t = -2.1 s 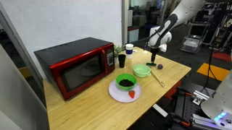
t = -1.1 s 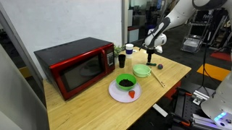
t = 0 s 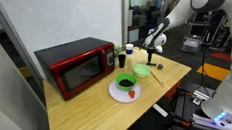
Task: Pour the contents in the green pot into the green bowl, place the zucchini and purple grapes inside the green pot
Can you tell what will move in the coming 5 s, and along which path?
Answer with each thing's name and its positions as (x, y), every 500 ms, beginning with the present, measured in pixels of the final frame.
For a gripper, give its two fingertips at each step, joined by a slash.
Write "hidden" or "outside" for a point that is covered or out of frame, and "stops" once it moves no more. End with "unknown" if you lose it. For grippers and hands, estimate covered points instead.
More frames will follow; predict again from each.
green toy zucchini: (151, 64) (151, 64) (150, 63) (148, 59) (146, 53) (144, 49) (146, 56) (147, 62) (148, 68) (144, 69) (142, 72)
gripper: (149, 60)/(149, 64) (149, 62)/(149, 65) (149, 63)/(149, 65) (144, 57)/(144, 58) (140, 49)/(140, 51) (140, 49)/(140, 50) (142, 56)/(143, 58) (144, 62)/(144, 64) (144, 67)/(144, 69) (141, 68)/(141, 71) (137, 62)/(137, 67)

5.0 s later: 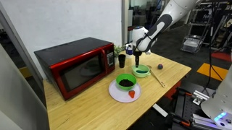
gripper: (137, 62)/(137, 67) (138, 52)/(138, 58) (150, 47)/(149, 53) (155, 50)/(156, 55) (154, 54)/(158, 58) (154, 56)/(161, 59) (154, 56)/(161, 59) (153, 55)/(161, 58) (155, 56)/(164, 59) (157, 56)/(167, 60) (158, 62)/(168, 65)

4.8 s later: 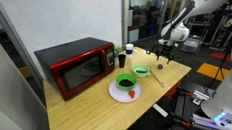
purple toy grapes: (160, 66) (160, 66) (160, 66) (160, 66) (160, 66) (160, 66) (160, 66) (160, 66) (157, 63) (152, 56) (149, 53)
gripper: (158, 60)/(167, 63) (156, 62)/(165, 65) (153, 62)/(162, 65) (154, 63)/(163, 66) (155, 63)/(164, 66) (156, 64)/(165, 66) (157, 64)/(164, 66) (158, 64)/(163, 66) (157, 62)/(161, 63) (150, 54)/(154, 56) (148, 51)/(152, 53)

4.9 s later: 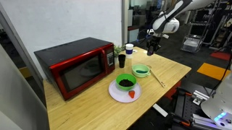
purple toy grapes: (150, 53) (148, 52) (146, 55) (147, 60) (148, 63) (146, 66) (144, 67) (143, 68) stops
gripper: (149, 52)/(152, 54) (147, 50)/(150, 52) (145, 53)/(148, 56) (147, 58)/(150, 61) (148, 62)/(150, 65) (146, 64)/(148, 68) (143, 65)/(144, 69) (141, 66)/(142, 69) (141, 67)/(142, 70) (141, 65)/(142, 71) (140, 61)/(141, 68)

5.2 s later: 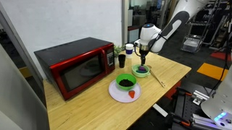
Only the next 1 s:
gripper: (141, 59)/(142, 65) (146, 50)/(146, 56) (148, 45)/(146, 50)

